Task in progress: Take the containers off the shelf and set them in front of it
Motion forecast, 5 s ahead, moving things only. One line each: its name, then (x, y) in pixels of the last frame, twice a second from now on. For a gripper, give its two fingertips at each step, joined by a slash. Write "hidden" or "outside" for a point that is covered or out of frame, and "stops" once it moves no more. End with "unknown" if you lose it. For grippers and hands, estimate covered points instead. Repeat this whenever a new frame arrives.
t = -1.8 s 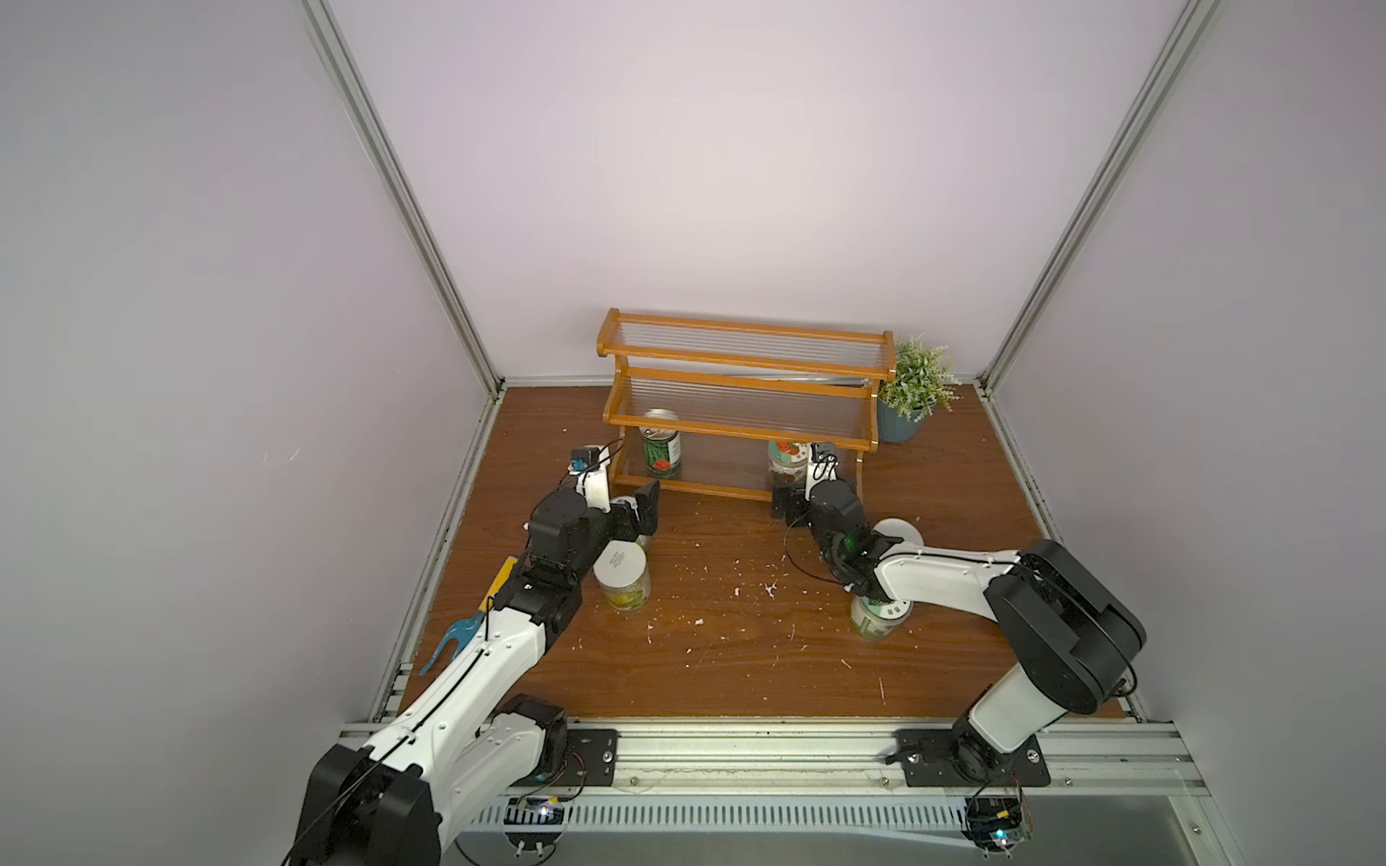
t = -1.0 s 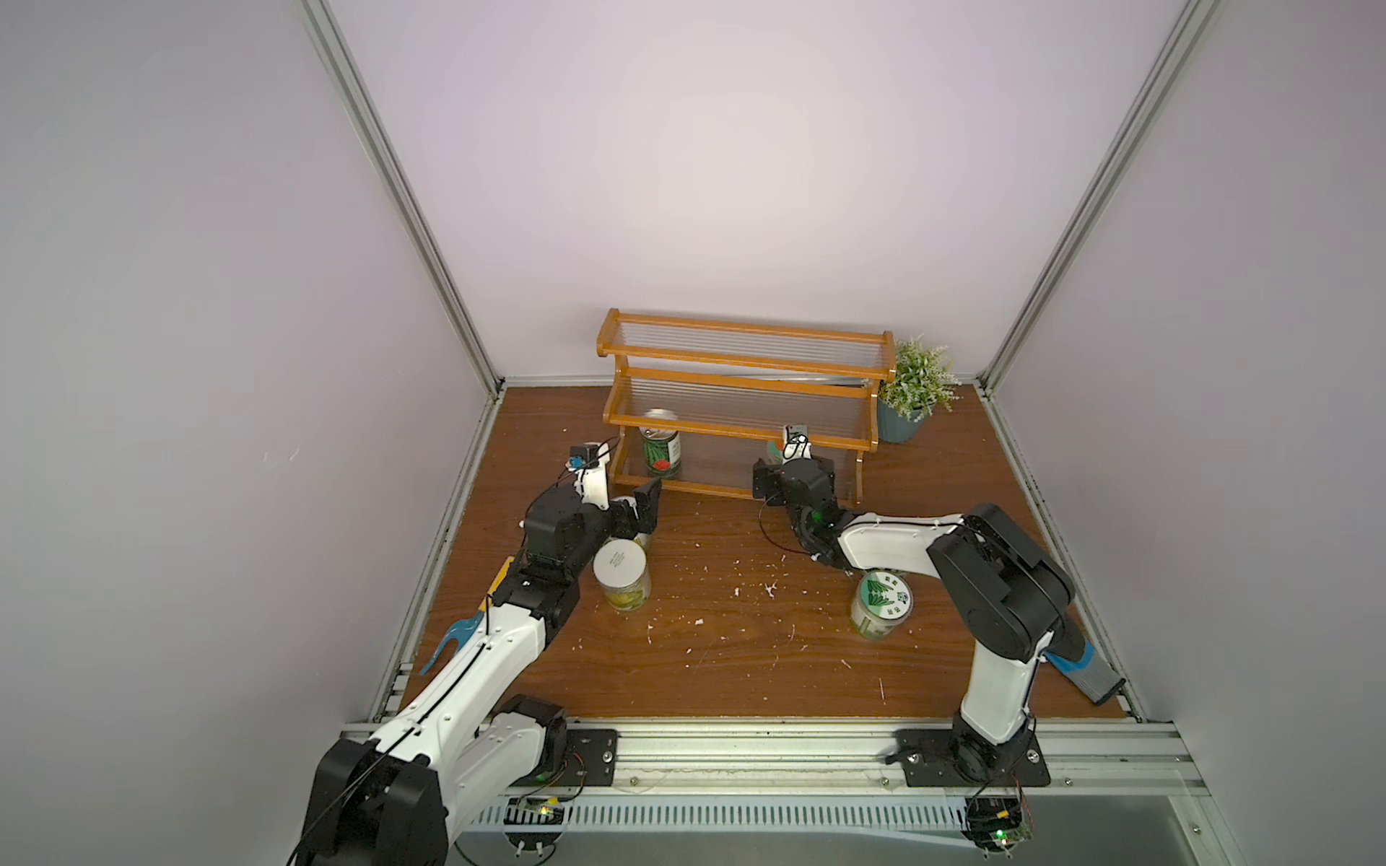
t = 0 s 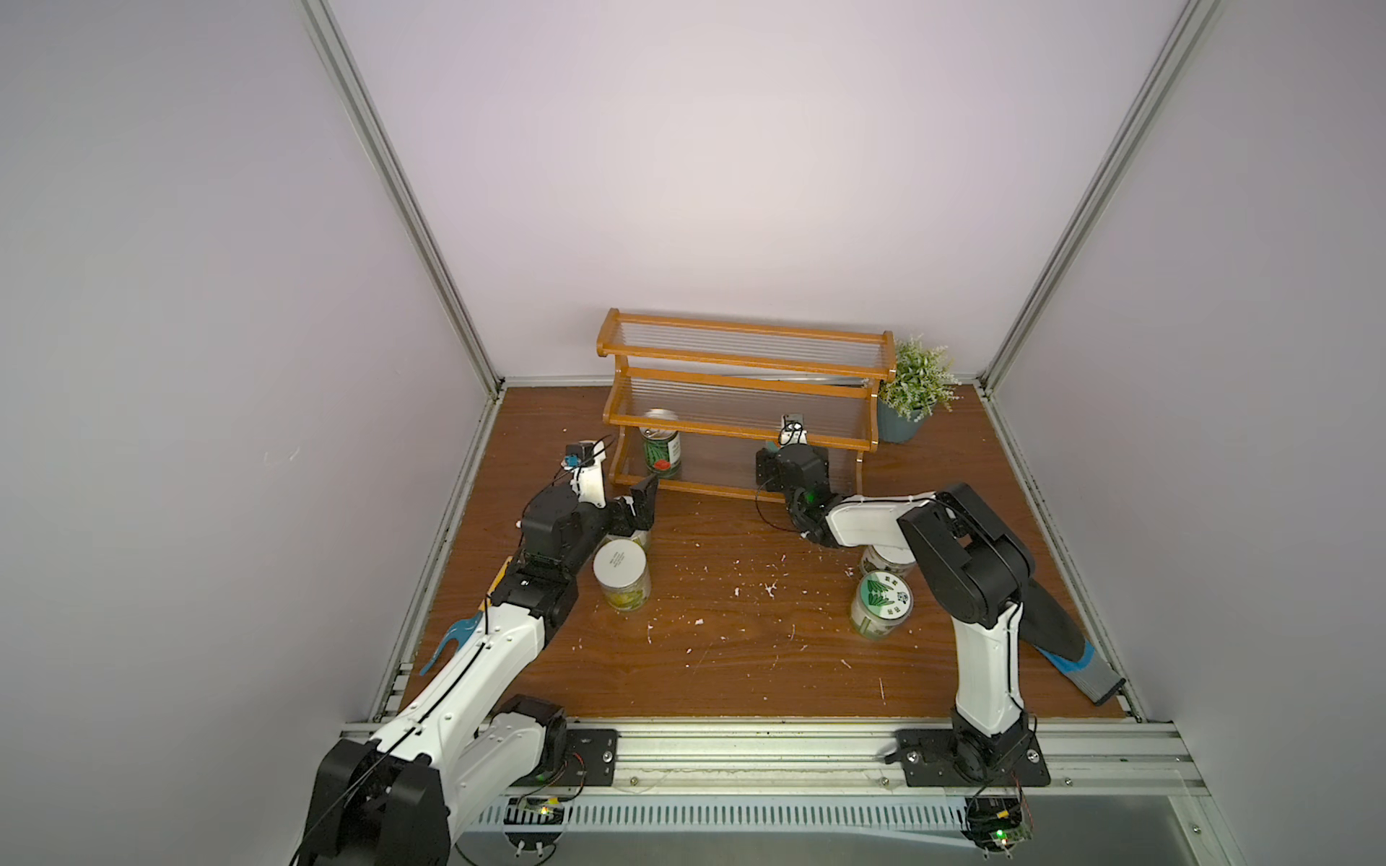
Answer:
jar with tomato-picture lid: (788, 457) (788, 457) (784, 459) (780, 475) (778, 522) (797, 581) (820, 620) (845, 639) (862, 641) stops
robot's right gripper: (766, 447)/(806, 444) (765, 448)/(805, 444) (765, 451)/(806, 445) (764, 473)/(806, 464) (752, 525)/(795, 507) (773, 600)/(814, 575) (800, 638)/(843, 616) (821, 647)/(867, 634) (839, 640)/(887, 636) (840, 642)/(889, 639) (830, 649)/(890, 644)

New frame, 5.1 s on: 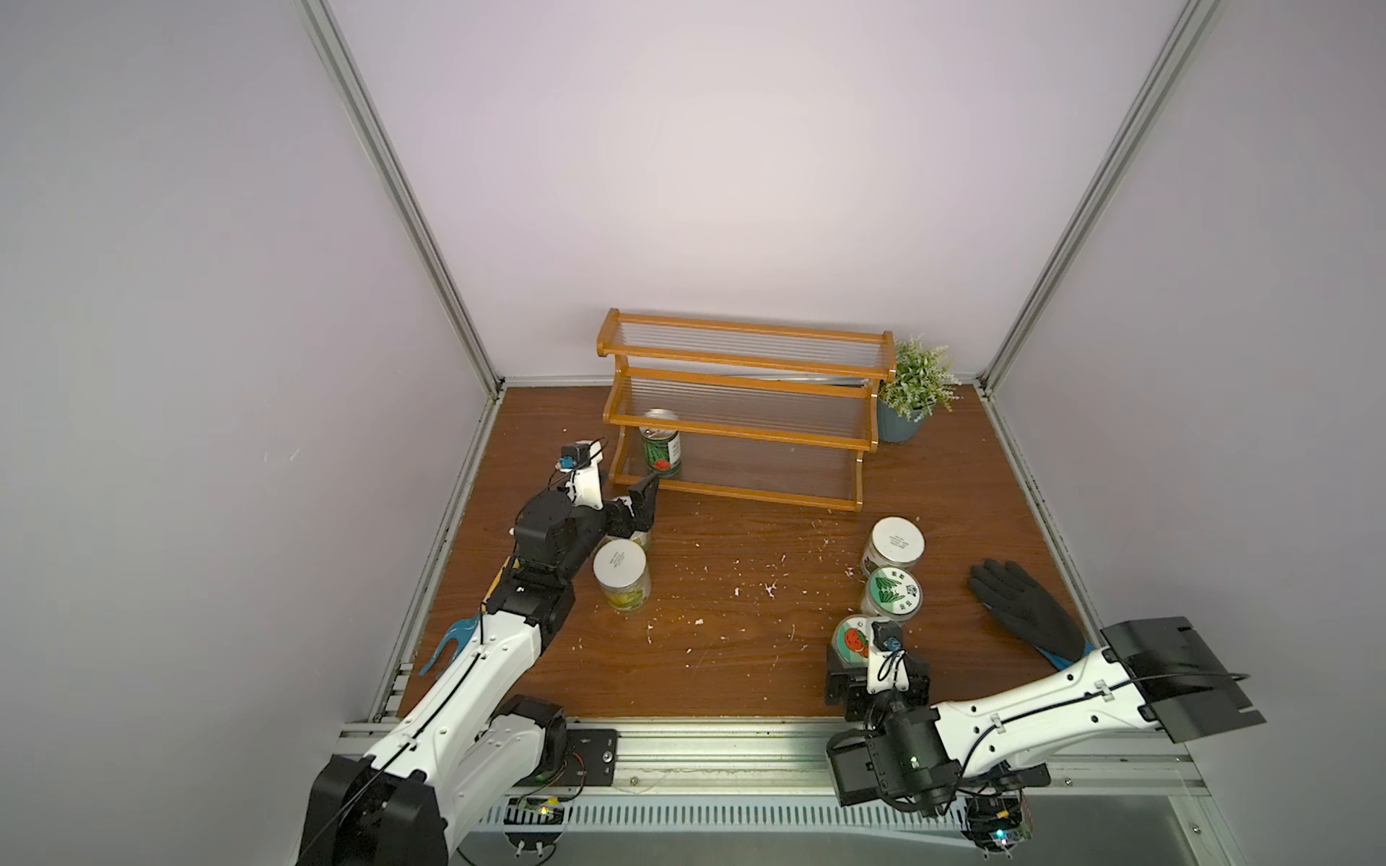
tin can with green label: (661, 442) (661, 442) (661, 442) (661, 442) (661, 442) (661, 442) (661, 442) (661, 442) (664, 445) (675, 453) (691, 475)
robot's left gripper: (607, 471)/(656, 477) (606, 470)/(656, 476) (607, 473)/(657, 478) (620, 460)/(669, 466) (633, 462)/(682, 469) (635, 451)/(683, 456) (640, 439)/(686, 444) (646, 435)/(679, 437) (650, 439)/(684, 443) (659, 456)/(694, 461) (667, 462)/(704, 471)
robot's right gripper: (828, 649)/(888, 644) (831, 649)/(893, 643) (818, 632)/(883, 626) (820, 578)/(880, 573) (789, 525)/(846, 514) (780, 510)/(834, 499) stops

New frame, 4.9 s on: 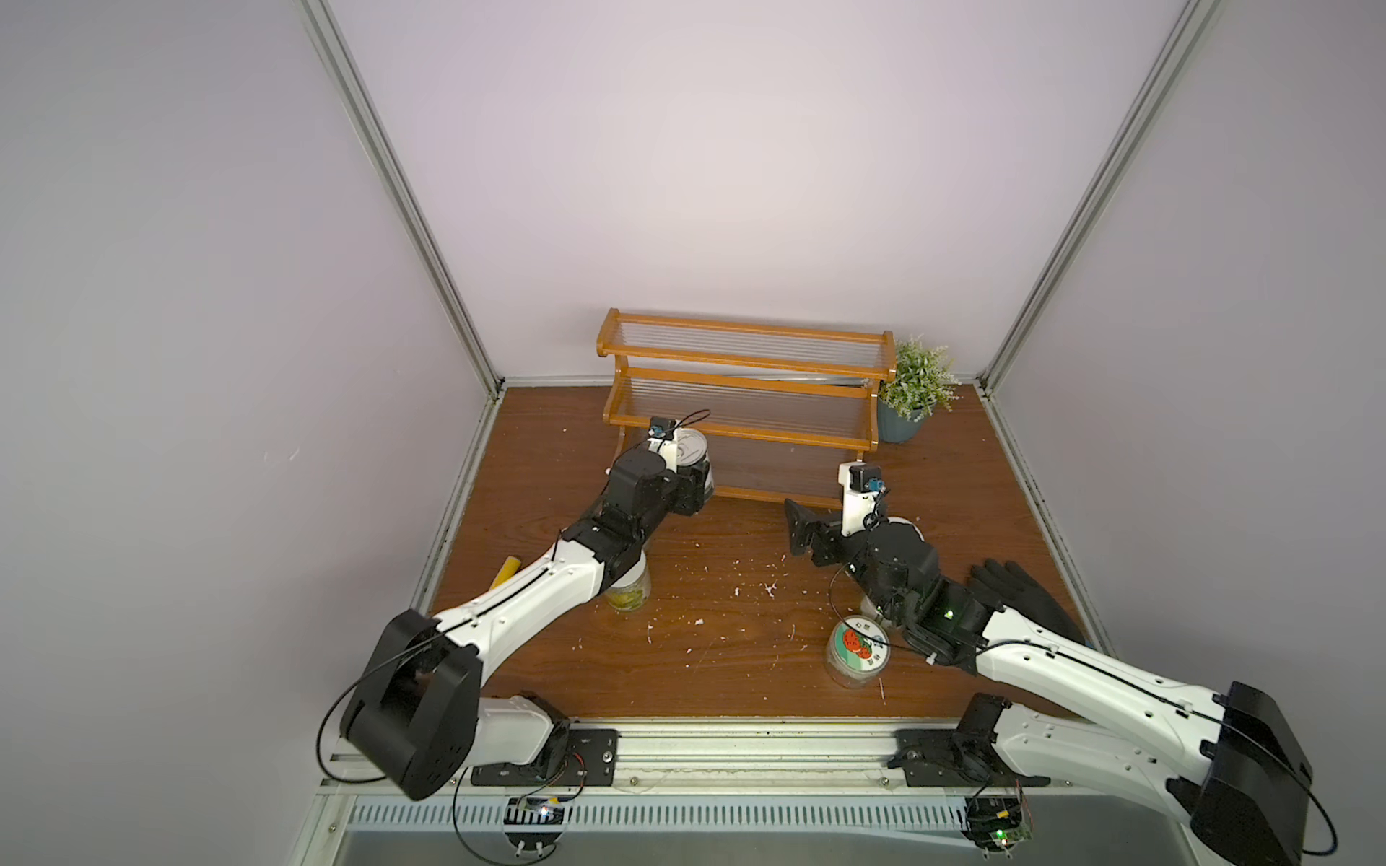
tin can with green label: (691, 463) (691, 524) (677, 584) (650, 607) (633, 611) (636, 614) stops
robot's left gripper: (668, 457)/(705, 465) (668, 516)/(707, 530) (654, 579)/(694, 593) (624, 607)/(666, 614) (613, 614)/(655, 613) (611, 614)/(662, 615) (622, 602)/(684, 609) (625, 574)/(691, 584) (582, 495)/(649, 495) (585, 461)/(643, 463) (556, 453)/(613, 452)
robot's right gripper: (786, 501)/(839, 490) (788, 501)/(841, 491) (795, 501)/(849, 490) (803, 502)/(857, 490) (806, 502)/(861, 489) (807, 502)/(862, 488) (808, 501)/(863, 487) (808, 501)/(864, 487) (823, 483)/(879, 474) (857, 479)/(912, 475) (876, 480)/(932, 481)

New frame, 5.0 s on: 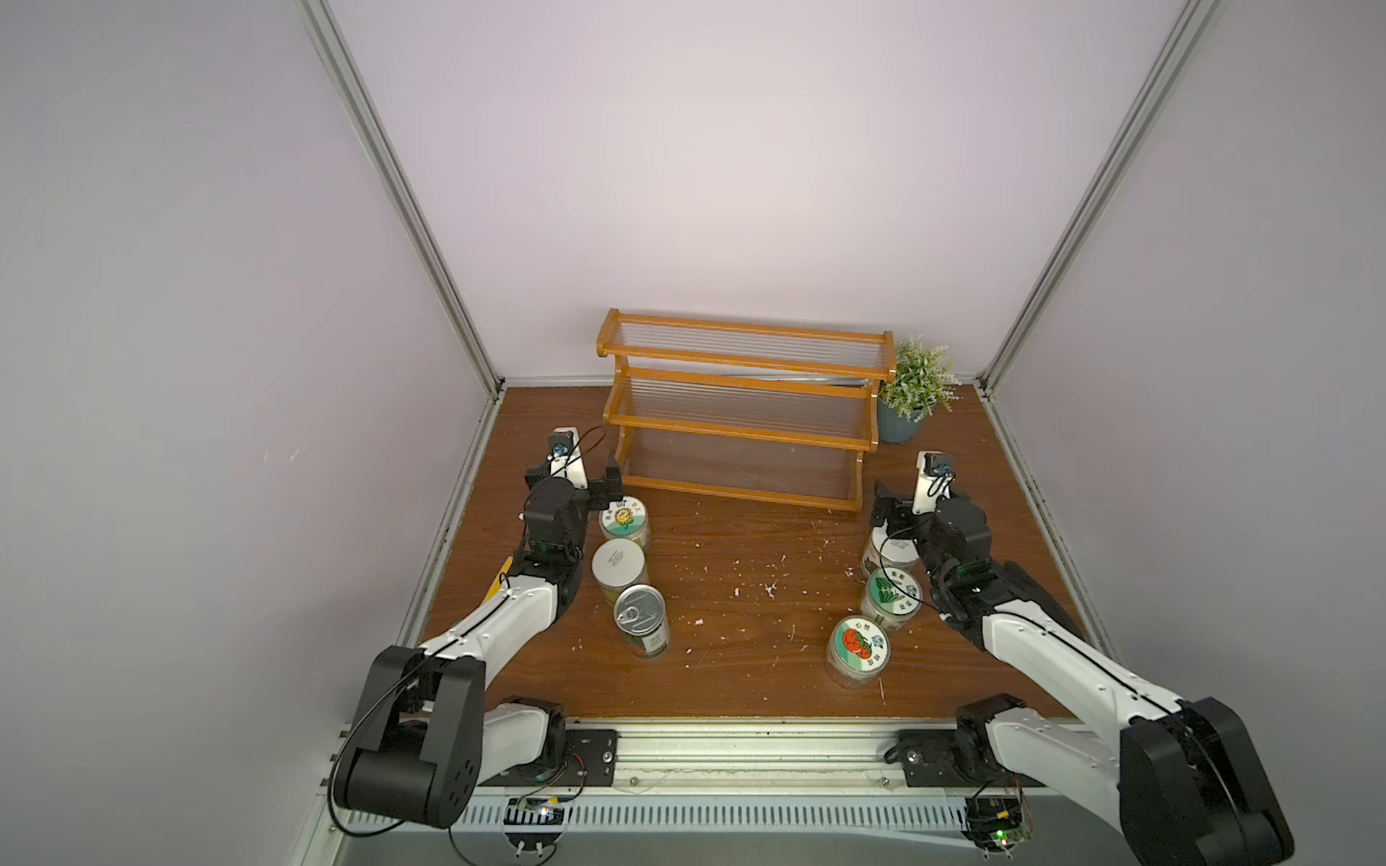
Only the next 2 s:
robot's left gripper: (556, 453)/(613, 452) (540, 466)/(595, 463) (537, 489)/(590, 483) (532, 497)/(586, 490) (527, 506)/(582, 496)
robot's right gripper: (876, 480)/(932, 481) (894, 487)/(950, 491) (905, 486)/(963, 492) stops

